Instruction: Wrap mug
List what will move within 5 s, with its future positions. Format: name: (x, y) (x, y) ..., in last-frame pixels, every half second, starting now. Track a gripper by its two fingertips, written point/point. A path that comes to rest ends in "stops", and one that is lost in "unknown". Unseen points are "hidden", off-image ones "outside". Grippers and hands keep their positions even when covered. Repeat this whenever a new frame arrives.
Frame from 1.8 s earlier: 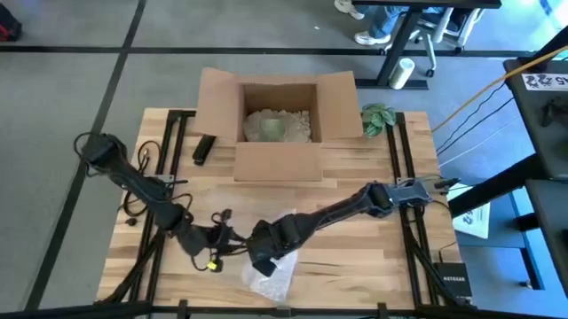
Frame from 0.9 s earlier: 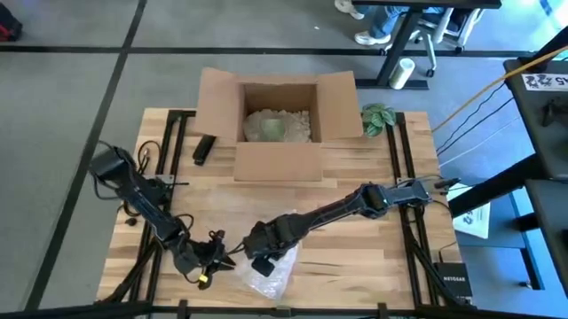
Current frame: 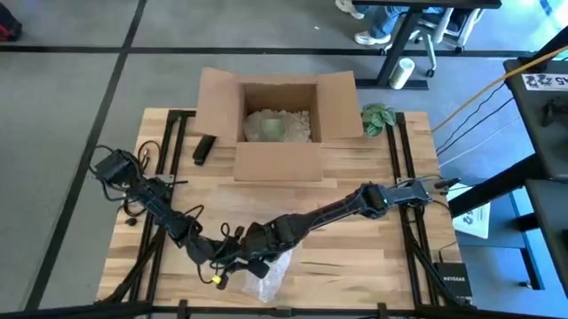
bubble wrap around mug: (262, 249) (261, 247) (261, 246) (261, 246) (260, 246) (260, 246) (260, 246) (257, 246) (253, 245) stops
left gripper: (259, 269)/(259, 264) (264, 263)/(264, 260) (266, 258)/(266, 254) (261, 256)/(261, 253) (257, 255)/(257, 252) (255, 253)/(255, 250) (258, 251)/(258, 248) (260, 251)/(259, 245) (248, 258)/(247, 251) (233, 240)/(233, 235) (216, 230)/(216, 225)

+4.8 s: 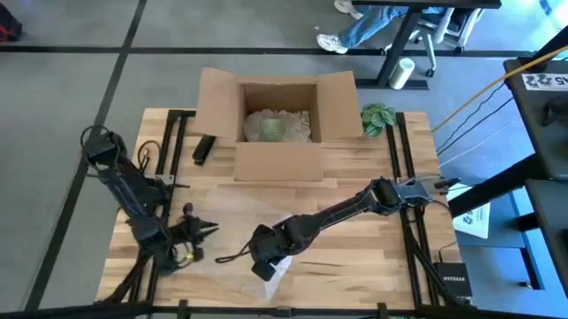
bubble wrap around mug: (250, 244) (250, 244) (249, 244) (249, 244) (250, 246) (250, 249) (251, 250) (251, 252) (255, 254) (260, 258) (260, 259)
left gripper: (219, 229)/(219, 224) (210, 231)/(210, 226) (203, 230)/(202, 223) (201, 225)/(199, 217) (208, 236)/(207, 230) (220, 245)/(219, 241) (230, 244)/(229, 241) (240, 244)/(240, 241) (259, 262)/(259, 259) (275, 270)/(275, 266) (263, 259)/(263, 256)

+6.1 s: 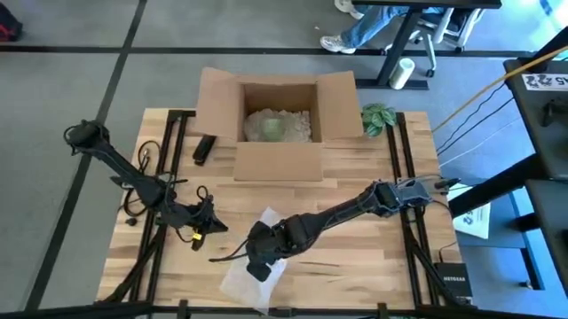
left gripper: (228, 230)/(228, 228) (226, 254)/(226, 250) (227, 275)/(226, 271) (239, 282)/(239, 278) (253, 270)/(253, 267) (256, 266)/(256, 262) (257, 263)/(257, 260) (249, 263)/(249, 260) (245, 262)/(244, 259) (250, 262)/(249, 259) (255, 262)/(254, 258)

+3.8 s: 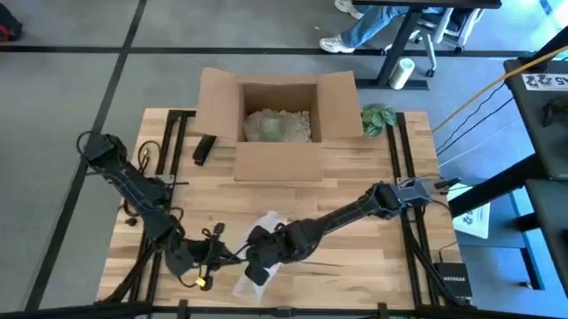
left gripper: (243, 262)/(242, 260) (248, 262)/(247, 259) (253, 262)/(252, 258) (257, 262)/(257, 258) (257, 262)/(257, 259) (257, 263)/(257, 259) (258, 262)/(258, 259) (259, 260)/(259, 256) (251, 268)/(251, 265) (242, 277)/(241, 274) (233, 279)/(232, 275)

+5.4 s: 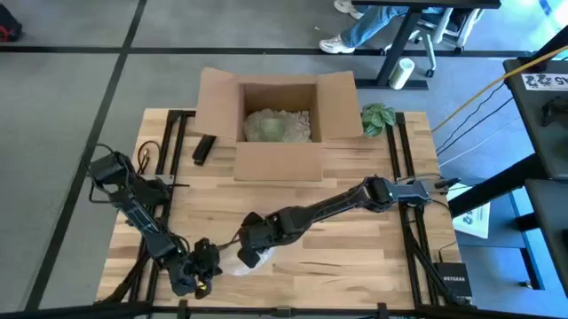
left gripper: (223, 272)/(221, 268) (216, 274)/(215, 270) (227, 276)/(226, 272) (247, 263)/(246, 260) (244, 256)/(244, 253) (247, 251)/(247, 247) (246, 249)/(246, 246) (236, 247)/(236, 244) (221, 247)/(220, 244) stops

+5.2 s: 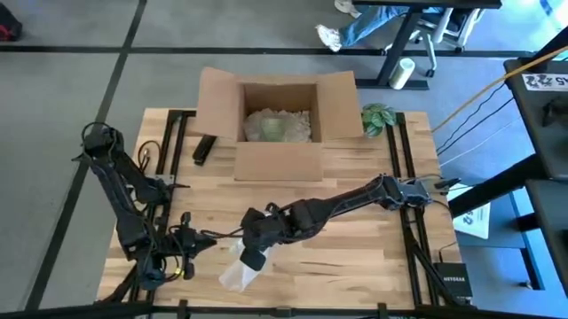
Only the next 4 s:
bubble wrap around mug: (247, 255) (247, 255) (246, 255) (246, 256) (246, 258) (244, 262) (236, 251) (234, 170) (248, 133)
left gripper: (217, 243)/(217, 240) (214, 242)/(213, 240) (212, 241)/(211, 239) (211, 240)/(211, 238) (211, 240)/(210, 237) (211, 240)/(210, 237) (211, 239)/(210, 237) (213, 231)/(212, 229) (218, 216)/(217, 213)
right gripper: (247, 253)/(244, 236) (250, 243)/(247, 227) (251, 243)/(248, 228) (250, 249)/(246, 235) (247, 252)/(244, 239) (240, 251)/(238, 239) (227, 239)/(226, 227) (235, 159)/(238, 148) (255, 121)/(258, 111)

